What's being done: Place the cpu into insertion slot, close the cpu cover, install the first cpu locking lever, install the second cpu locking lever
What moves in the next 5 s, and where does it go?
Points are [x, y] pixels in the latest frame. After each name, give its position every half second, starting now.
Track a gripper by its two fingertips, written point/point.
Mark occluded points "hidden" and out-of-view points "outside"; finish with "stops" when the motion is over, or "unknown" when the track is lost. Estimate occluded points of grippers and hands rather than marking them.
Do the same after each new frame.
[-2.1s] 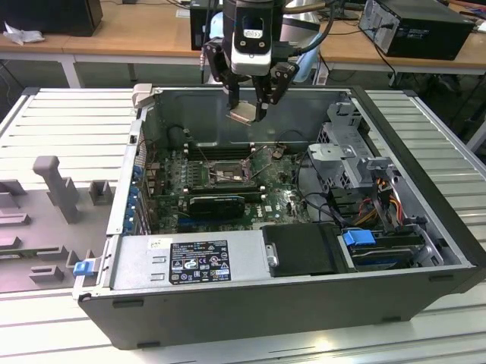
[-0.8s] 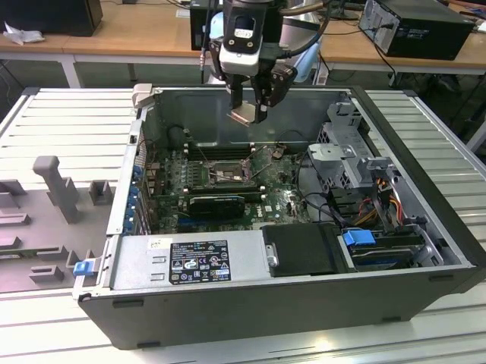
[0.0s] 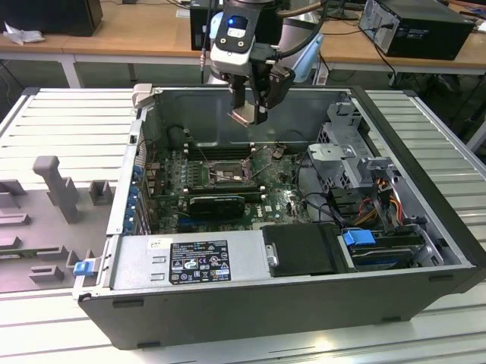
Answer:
silver cpu: [246, 115] [246, 115] [247, 116] [247, 116] [248, 117] [248, 118] [248, 119] [248, 120] [247, 122] [245, 125] [243, 128]
gripper: [259, 133]/[241, 120] [259, 134]/[242, 120] [259, 135]/[244, 120] [258, 136]/[245, 120] [257, 138]/[246, 121] [256, 139]/[246, 122] [256, 140]/[246, 123] [255, 141]/[246, 124] [255, 143]/[247, 126] [251, 146]/[244, 129] [251, 147]/[244, 130]

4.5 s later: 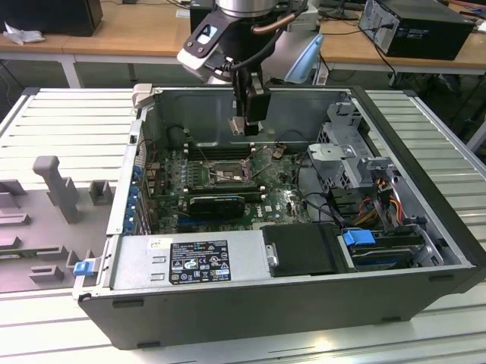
silver cpu: [245, 125] [243, 128] [241, 131] [239, 135] [238, 138] [236, 141] [235, 144] [234, 148] [233, 151] [232, 154] [231, 157]
gripper: [251, 146]/[244, 129] [251, 147]/[244, 130] [248, 152]/[242, 134] [245, 155]/[240, 138] [243, 159]/[238, 142] [241, 163]/[236, 146] [239, 167]/[235, 150] [237, 167]/[233, 150] [235, 171]/[232, 154] [234, 175]/[231, 158] [233, 177]/[230, 161]

